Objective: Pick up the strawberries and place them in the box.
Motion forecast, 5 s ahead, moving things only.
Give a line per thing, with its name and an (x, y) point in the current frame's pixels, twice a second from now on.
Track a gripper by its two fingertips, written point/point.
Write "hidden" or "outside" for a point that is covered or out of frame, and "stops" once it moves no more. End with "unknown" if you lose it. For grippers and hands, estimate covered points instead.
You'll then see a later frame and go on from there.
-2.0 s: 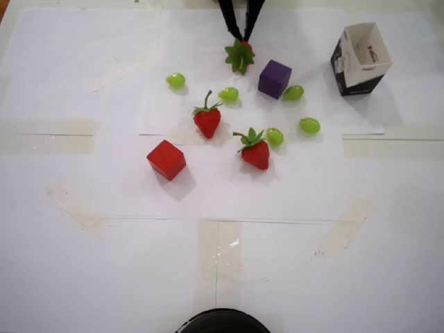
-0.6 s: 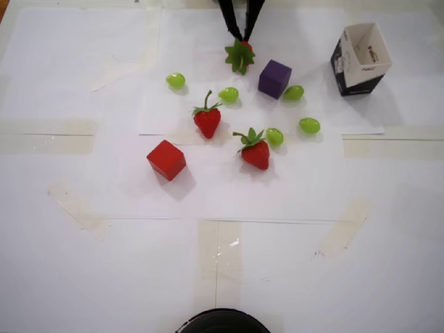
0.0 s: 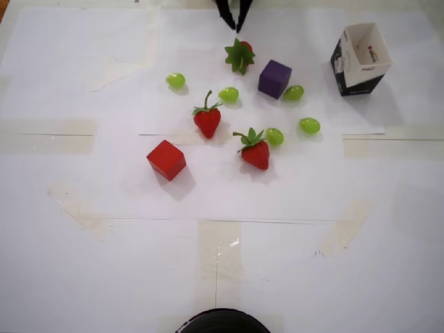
red strawberry with green leaves: (241, 56) (241, 56) (241, 56) (241, 56) (241, 56) (246, 56) (250, 60) (248, 60) (251, 61) (252, 51) (296, 24)
black robot gripper: (234, 29)/(237, 32) (228, 34)/(245, 35) (222, 38)/(253, 37) (217, 44)/(259, 42) (217, 58)/(262, 56) (231, 60)/(260, 57) (236, 60)/(262, 57) (222, 67)/(262, 66) (236, 71)/(264, 68) (237, 62)/(263, 59) (279, 38)/(304, 29)

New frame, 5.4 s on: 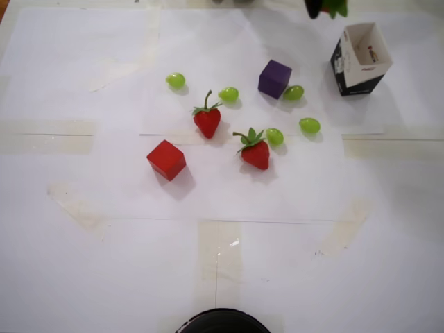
red strawberry with green leaves: (332, 2) (372, 21) (370, 49) (367, 55) stops
black robot gripper: (313, 18)/(337, 4) (350, 42)/(374, 21) (355, 56)/(381, 33) (342, 49)/(384, 23) (249, 93)/(307, 72) (220, 154)/(276, 136) (244, 168)/(294, 151) (249, 154)/(289, 139) (243, 150)/(286, 132) (235, 166)/(285, 146) (234, 174)/(283, 154)

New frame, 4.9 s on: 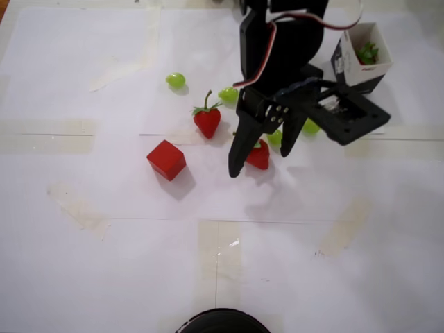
red strawberry with green leaves: (255, 151) (255, 151) (259, 149) (267, 147) (249, 113) (234, 87) (234, 87) (234, 87) (235, 87) (237, 86) (291, 39)
green grape: (229, 94) (229, 94) (229, 94) (229, 94) (223, 87) (219, 82) stops
green grape: (275, 137) (272, 133) (271, 130) (271, 128) (286, 121) (306, 111) (322, 104) stops
black robot gripper: (233, 176)/(284, 156) (236, 167)/(281, 148) (242, 161)/(279, 143) (251, 157)/(280, 142) (246, 150)/(278, 133) (232, 121)/(272, 102) (217, 77)/(261, 59) (216, 83)/(256, 66) (217, 95)/(255, 80) (223, 98)/(255, 86) (229, 95)/(255, 84)

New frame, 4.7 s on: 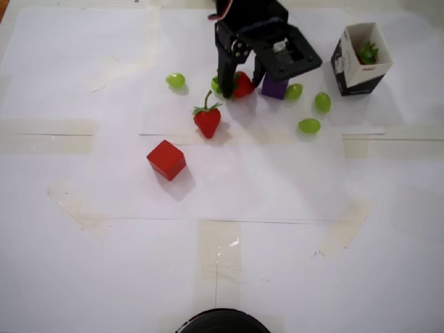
red strawberry with green leaves: (238, 85) (326, 8) (361, 22) (367, 23) stops
red strawberry with green leaves: (207, 119) (207, 119) (207, 119) (207, 119) (207, 119) (209, 119) (212, 119) (228, 96) (291, 16) (375, 4) (373, 22)
black robot gripper: (227, 98)/(255, 86) (230, 93)/(255, 83) (220, 61)/(268, 44) (189, 97)/(244, 83) (178, 122)/(230, 114) (187, 127)/(230, 121) (196, 130)/(230, 125) (214, 109)/(241, 100) (273, 38)/(301, 21) (361, 22)/(384, 2) (361, 44)/(382, 19)

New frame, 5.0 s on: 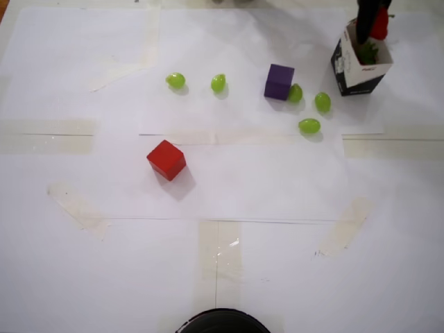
red strawberry with green leaves: (373, 22) (372, 33) (371, 44) stops
black robot gripper: (361, 44)/(382, 19) (354, 52)/(381, 25) (346, 59)/(379, 31) (356, 22)/(394, 7) outside outside outside (242, 29)/(246, 31) (242, 42)/(246, 45) (241, 46)/(245, 48) (241, 48)/(245, 51)

